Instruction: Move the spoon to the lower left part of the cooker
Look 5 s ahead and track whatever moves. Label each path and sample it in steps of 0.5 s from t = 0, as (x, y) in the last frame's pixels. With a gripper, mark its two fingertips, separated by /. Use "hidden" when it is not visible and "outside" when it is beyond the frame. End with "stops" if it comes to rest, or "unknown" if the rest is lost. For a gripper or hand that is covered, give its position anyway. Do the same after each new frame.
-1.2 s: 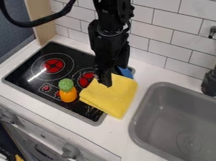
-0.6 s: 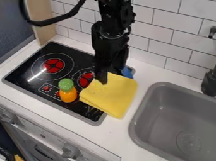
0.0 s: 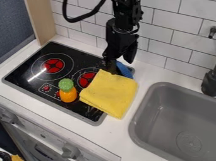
spoon with blue handle: (120, 67) (121, 67) (124, 67) (115, 61) (107, 55) (101, 93) (99, 119) (94, 105) (89, 92) (89, 79) (92, 69)
orange toy pineapple with green top: (67, 91) (67, 91) (67, 91) (67, 91) (67, 91) (67, 91) (67, 91) (70, 86) (72, 80) (77, 71) (83, 62)
black robot gripper: (112, 72)/(130, 63) (118, 74)/(134, 65) (124, 76)/(132, 69) (117, 70)/(125, 62) (110, 63)/(119, 55) (104, 103)/(114, 92) (102, 128)/(112, 116) (97, 113)/(106, 102) (92, 98)/(100, 88) (93, 84)/(99, 75) (97, 74)/(102, 65)

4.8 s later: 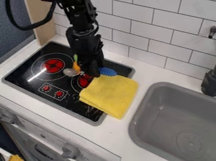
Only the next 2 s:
spoon with blue handle: (91, 72) (93, 67) (88, 66) (62, 70) (50, 75)
orange toy pineapple with green top: (81, 65) (85, 59) hidden (88, 56) (88, 56)
black robot gripper: (96, 77)/(101, 68) (98, 71)/(103, 63) (92, 71)/(99, 63) (67, 76)/(74, 67) (54, 82)/(61, 73)

